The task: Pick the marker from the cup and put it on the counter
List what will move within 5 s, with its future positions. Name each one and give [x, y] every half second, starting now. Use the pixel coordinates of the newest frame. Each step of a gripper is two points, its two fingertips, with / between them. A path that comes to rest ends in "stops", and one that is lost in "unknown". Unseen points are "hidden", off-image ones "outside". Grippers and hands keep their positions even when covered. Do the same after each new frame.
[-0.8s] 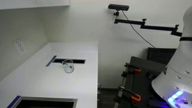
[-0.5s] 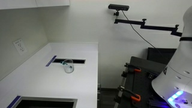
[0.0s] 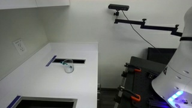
gripper: outside [85, 31]/[70, 33] [76, 41]/[61, 40] [75, 41]/[60, 39] [76, 45]/[63, 43] [72, 56]/[64, 53] [70, 59]/[65, 58] [69, 61]/[65, 60] [68, 64]/[66, 63] stops

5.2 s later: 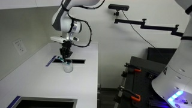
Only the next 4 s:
green and white marker: [64, 61] [61, 57] [59, 63] [56, 74] [56, 74] [53, 77] [53, 85] [53, 87] [53, 88]
gripper: [65, 62]/[64, 61] [62, 58]/[61, 57] [61, 65]/[58, 64] [59, 75]/[55, 75] [59, 77]/[56, 78] [55, 79]/[52, 80] [55, 78]/[49, 82] [63, 72]/[50, 78] [67, 68]/[54, 74]

